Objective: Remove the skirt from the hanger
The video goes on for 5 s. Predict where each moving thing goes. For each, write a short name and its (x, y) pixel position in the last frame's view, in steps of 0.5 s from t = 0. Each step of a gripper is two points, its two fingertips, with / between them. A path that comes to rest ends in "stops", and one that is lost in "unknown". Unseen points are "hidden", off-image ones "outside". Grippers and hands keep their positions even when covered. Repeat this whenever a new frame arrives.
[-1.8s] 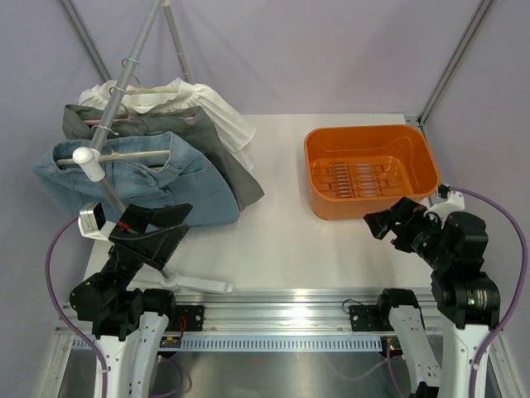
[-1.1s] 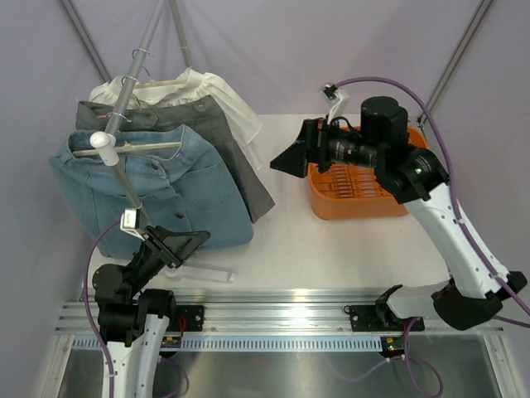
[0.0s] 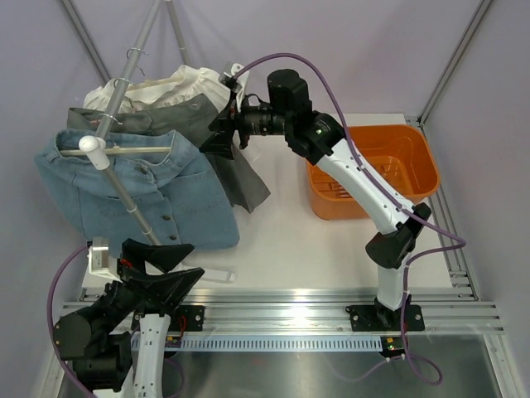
blue denim skirt: (137, 191) (151, 184) (153, 185) (132, 193) (126, 188) (160, 197) (203, 212) (238, 226) (245, 229) (253, 228) (262, 233)
cream hanger: (116, 153) (121, 149) (121, 150) (108, 158) (98, 155) (130, 166) (170, 176) (208, 190) (217, 193) (225, 189) (233, 193)
robot's left gripper: (192, 244)/(201, 266) (195, 244)/(205, 263) (196, 245)/(206, 264) (196, 246)/(207, 265) (198, 245)/(208, 263) (189, 252)/(203, 275) (180, 209)/(194, 216) (156, 162)/(174, 168) (131, 141)/(146, 139) (170, 152)/(185, 167) (188, 189)/(205, 207)
robot's right gripper: (201, 149)/(209, 129) (194, 166)/(201, 145) (186, 155)/(186, 154) (179, 156)/(179, 156) (163, 152)/(163, 152) (184, 170)/(184, 170) (226, 182)/(226, 182) (264, 202)/(264, 202) (272, 205)/(272, 205) (279, 201)/(279, 201) (285, 205)/(285, 205)

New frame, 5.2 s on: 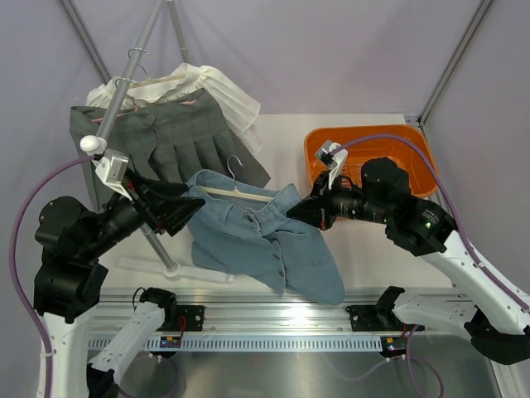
blue denim skirt: (264, 236) (268, 240) (270, 238) (272, 232) (288, 235) (286, 237) (283, 237) (284, 236) (283, 233) (282, 237) (272, 221)
cream hanger: (236, 196) (247, 198) (249, 194) (253, 184) (272, 186) (269, 190) (265, 190) (265, 186) (267, 186) (265, 190) (269, 183)
robot's left gripper: (188, 185)/(204, 197) (173, 167)/(194, 197) (176, 92)/(186, 143) (265, 83)/(281, 112) (271, 139)/(294, 153) (253, 154)/(267, 162) (272, 171)/(286, 179) (267, 171)/(287, 182) (256, 165)/(278, 178) (270, 173)/(281, 178) (274, 167)/(275, 168)
robot's right gripper: (290, 211)/(290, 211) (300, 216)/(300, 216) (302, 214)/(302, 214) (303, 206)/(303, 206) (322, 210)/(322, 210) (322, 216)/(322, 216) (316, 214)/(316, 214) (319, 210)/(319, 210) (323, 211)/(323, 211) (321, 215)/(321, 215) (319, 218)/(333, 201)

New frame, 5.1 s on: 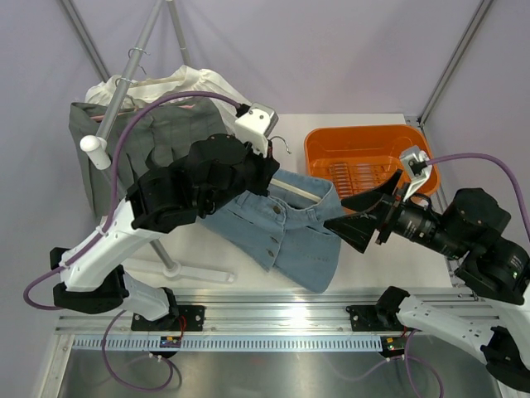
blue denim skirt: (270, 217) (267, 212) (262, 210) (256, 206) (251, 204) (257, 208) (280, 214) (331, 191) (289, 149) (305, 138) (353, 125)
cream hanger: (270, 182) (262, 173) (255, 169) (254, 169) (251, 169) (250, 169) (255, 168) (246, 187) (253, 217) (193, 238) (143, 245)
robot's left gripper: (276, 163)/(277, 164) (271, 157)/(272, 158) (262, 152)/(264, 152) (261, 152)/(263, 152) (260, 152)/(261, 153) (259, 153)/(260, 153) (256, 146)/(258, 147) (263, 146)/(264, 146) (245, 165)/(245, 166) (197, 167)/(196, 169) (147, 177)/(144, 180)
robot's right gripper: (324, 219)/(340, 200) (322, 221)/(336, 211) (332, 223)/(332, 223) (316, 227)/(330, 216) (322, 221)/(338, 212) (317, 217)/(329, 210) (351, 223)/(351, 223) (356, 207)/(356, 207) (342, 100)/(342, 100) (366, 69)/(366, 69) (388, 63)/(388, 63)

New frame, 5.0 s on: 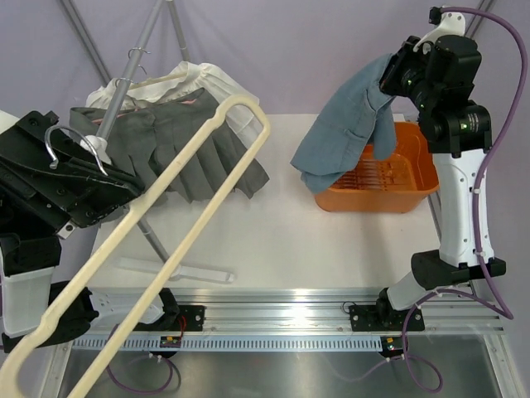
blue denim skirt: (351, 126) (380, 103) (376, 134) (356, 159) stops
cream hanger: (137, 245) (245, 238) (256, 251) (242, 268) (222, 282) (213, 285) (223, 273) (234, 259) (250, 248) (261, 251) (264, 266)
robot's left gripper: (136, 179)/(133, 182) (256, 183)/(256, 185) (280, 204)/(279, 205) (264, 224)/(263, 225) (245, 238)/(244, 239) (241, 243)/(239, 244) (258, 231)/(224, 259) (236, 217)/(228, 251) (226, 209)/(235, 233) (242, 203)/(256, 223) (245, 205)/(256, 223)
robot's right gripper: (382, 66)/(382, 66) (431, 30)/(431, 30) (388, 73)/(419, 83) (343, 150)/(348, 152) (325, 214)/(311, 198) (314, 226)/(296, 212) (306, 233)/(306, 233) (311, 239)/(311, 239) (313, 242)/(313, 242) (318, 248)/(318, 248) (328, 262)/(328, 262)

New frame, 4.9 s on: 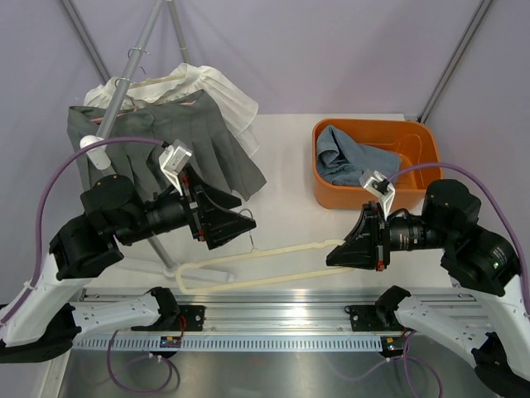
cream hanger: (264, 262) (262, 282) (274, 267) (268, 227) (212, 166) (156, 141) (130, 163) (122, 169) (116, 162) stops
robot's left gripper: (242, 202)/(257, 222) (252, 227)/(252, 229) (237, 212)/(237, 245) (205, 171)/(205, 212) (129, 86)/(158, 121) (124, 94)/(167, 116) (118, 93)/(163, 114) (116, 94)/(160, 111) (118, 98)/(162, 115) (103, 100)/(147, 117) (95, 100)/(138, 117)
robot's right gripper: (326, 258)/(326, 258) (332, 271)/(332, 271) (335, 271)/(335, 271) (337, 238)/(337, 238) (267, 167)/(267, 167) (210, 133)/(210, 133) (194, 159)/(194, 159) (195, 177)/(203, 157) (214, 109)/(231, 93) (208, 115)/(221, 98) (199, 122)/(207, 106)

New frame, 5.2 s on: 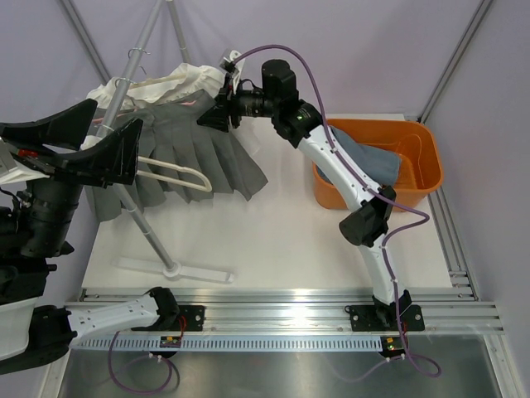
cream hanger: (118, 161) (117, 161) (118, 161) (118, 162) (134, 161) (157, 148) (120, 159) (131, 158) (122, 152) (120, 153) (120, 158)
grey pleated skirt: (167, 154) (168, 161) (169, 168) (171, 176) (204, 195) (254, 205) (284, 226) (294, 231) (299, 232) stops
pink hanger: (142, 112) hidden hidden hidden hidden (221, 162) (259, 179) (273, 182) (277, 182) stops
robot's left gripper: (97, 100)/(140, 117) (100, 101)/(144, 119) (104, 101)/(146, 120) (128, 99)/(168, 122) (194, 130)/(218, 162) (244, 151)/(260, 171) (240, 140)/(267, 149) (240, 146)/(260, 152) (261, 160)/(273, 164) (273, 167)/(278, 169) (280, 166)/(281, 166)
robot's right gripper: (198, 122)/(202, 114) (187, 120)/(187, 120) (180, 122)/(180, 120) (171, 130)/(171, 129) (204, 160)/(205, 159) (263, 167)/(264, 165) (301, 194)/(302, 192) (315, 201)/(316, 200) (321, 202)/(322, 201) (321, 202)/(322, 200) (323, 206)/(326, 201)

